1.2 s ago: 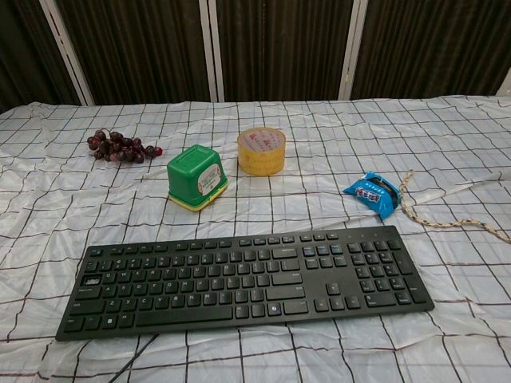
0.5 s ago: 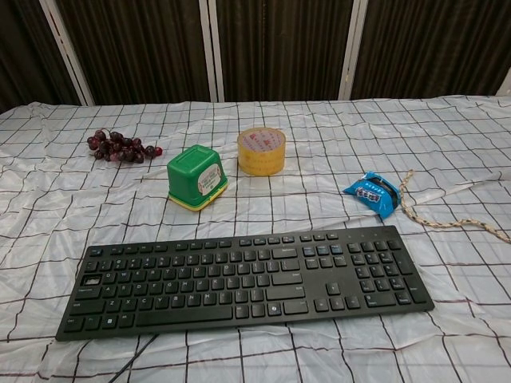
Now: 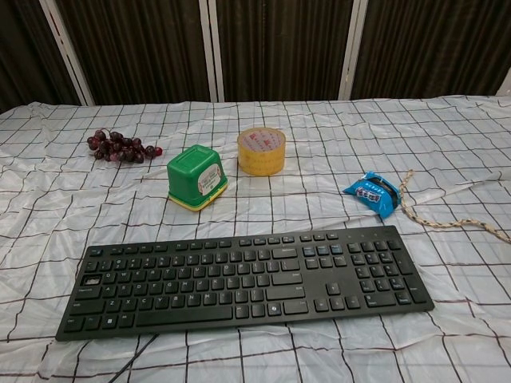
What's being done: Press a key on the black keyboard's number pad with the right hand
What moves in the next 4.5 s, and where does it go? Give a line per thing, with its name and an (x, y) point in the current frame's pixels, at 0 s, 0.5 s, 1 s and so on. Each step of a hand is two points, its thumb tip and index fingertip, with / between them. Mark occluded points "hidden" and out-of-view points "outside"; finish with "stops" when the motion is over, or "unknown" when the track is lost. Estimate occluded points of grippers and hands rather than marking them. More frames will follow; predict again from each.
right robot hand: outside (509, 263)/(469, 181) (470, 334)/(400, 264) (428, 334)/(369, 270) (403, 325)/(357, 268) (401, 328)/(357, 272) (401, 330)/(358, 274) (406, 285)/(366, 219) outside outside

